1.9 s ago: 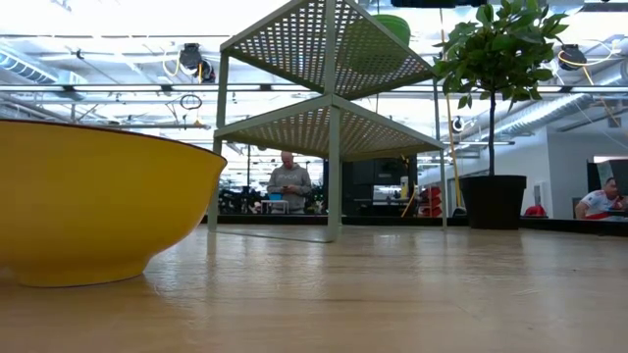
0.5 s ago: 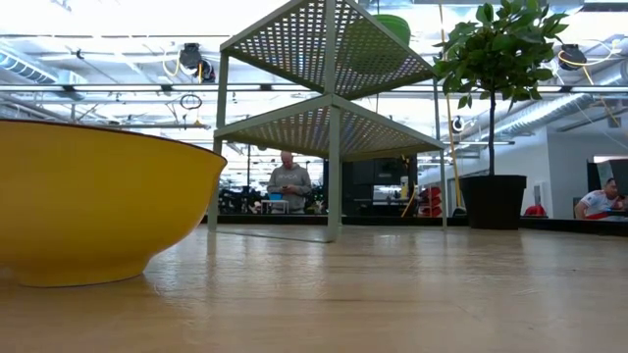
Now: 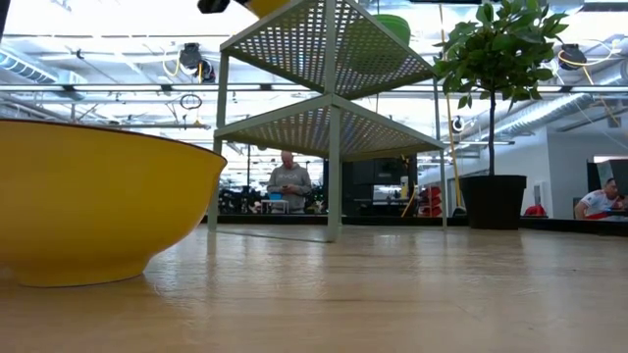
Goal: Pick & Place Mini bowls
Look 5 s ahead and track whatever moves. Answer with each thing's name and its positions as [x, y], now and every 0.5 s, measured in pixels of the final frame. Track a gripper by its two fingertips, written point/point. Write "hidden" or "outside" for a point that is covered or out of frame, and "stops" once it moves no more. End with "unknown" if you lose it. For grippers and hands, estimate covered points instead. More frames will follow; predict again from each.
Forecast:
yellow mini bowl: [273, 0] [292, 3] [311, 7] [325, 13] stops
robot's left gripper: [264, 17]/[265, 17] [289, 27]/[290, 25] [296, 15]/[298, 12] [296, 22]/[305, 3] outside outside [67, 105]/[58, 102] [11, 171]/[3, 170] [4, 193]/outside [1, 210]/outside [0, 210]/outside

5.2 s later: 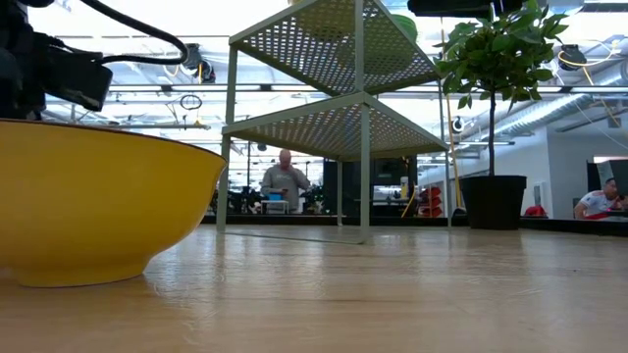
yellow bowl with dark rim: [86, 198] [100, 196] stops
yellow bowl with patterned rim: hidden hidden [109, 80] [157, 0] hidden hidden hidden [319, 4] [321, 7] stops
robot's left gripper: outside [15, 185]/[14, 185] [94, 94]/[94, 93] outside outside outside [306, 13]/[307, 13] [309, 12]/[311, 9] [305, 12]/outside outside outside
robot's right gripper: outside outside outside outside/[414, 0] outside/[413, 3] stops

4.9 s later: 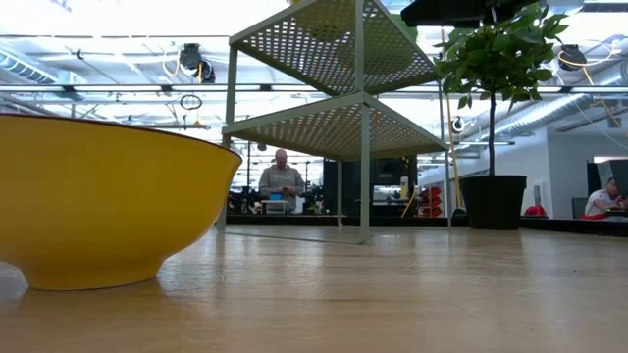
yellow bowl with dark rim: [100, 196] [100, 196] [100, 196] [100, 196] [100, 196] [96, 190] [90, 182] [85, 174] [101, 181] [103, 186] [146, 202]
robot's left gripper: outside outside [134, 45]/[116, 22] [132, 124]/[115, 105] [126, 172]/[108, 159] [120, 186]/[96, 170] [106, 209]/[86, 196] [101, 237]/[97, 233] [95, 241]/[94, 241] [90, 232]/[90, 232] [123, 194]/[121, 188]

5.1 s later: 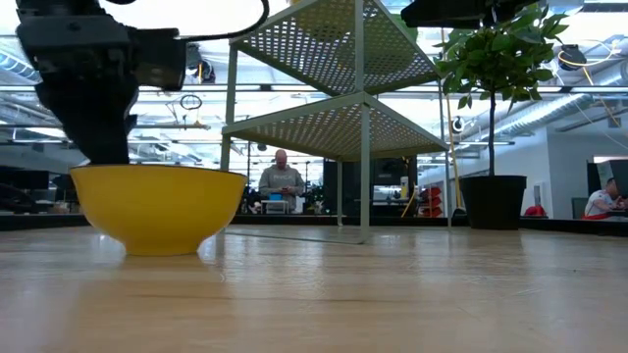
robot's left gripper: [129, 192]/[128, 187] [139, 190]/[142, 184] [131, 210]/[133, 207] [150, 203]/[156, 198] [149, 204]/[155, 199] [150, 204]/[154, 199] [152, 202]/[151, 200] [155, 201]/[155, 199] stops

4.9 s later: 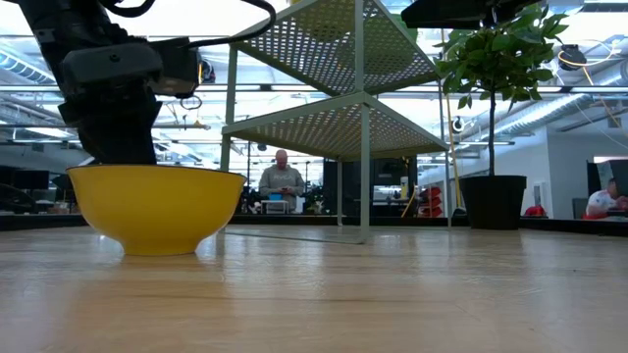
yellow bowl with dark rim: [156, 206] [156, 206] [158, 206] [160, 206] [170, 206] [170, 206] [170, 206] [170, 206] [170, 206] [170, 209] [165, 36]
robot's left gripper: [156, 201]/[159, 198] [152, 203]/[160, 197] [138, 208]/[150, 200] [124, 213]/[135, 207] [154, 200]/[162, 192] [170, 194]/[176, 188] [172, 193]/[179, 188] [171, 194]/[178, 188] [158, 199]/[166, 192] [148, 202]/[149, 201] [175, 83]/[175, 82]
robot's right gripper: outside/[411, 7] outside/[411, 7] outside/[411, 7] outside/[411, 7] outside/[411, 7] outside/[411, 8] outside outside outside stops

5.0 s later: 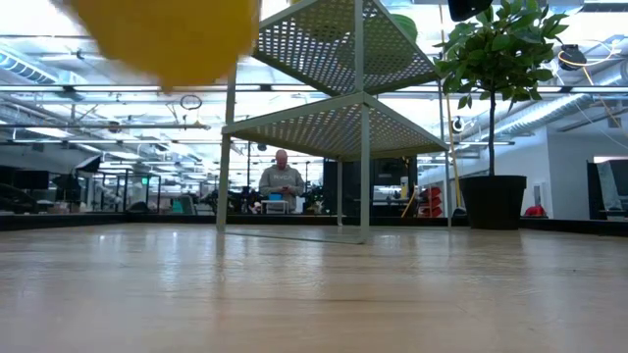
yellow bowl with dark rim: [165, 24] hidden hidden hidden [320, 0] stops
robot's left gripper: [181, 62]/[181, 61] outside outside outside outside outside outside outside [165, 57]/[144, 30] [163, 76]/[141, 53] [162, 86]/[143, 63]
robot's right gripper: outside outside outside outside outside outside outside outside outside outside/[546, 7] [554, 17]/[530, 36]

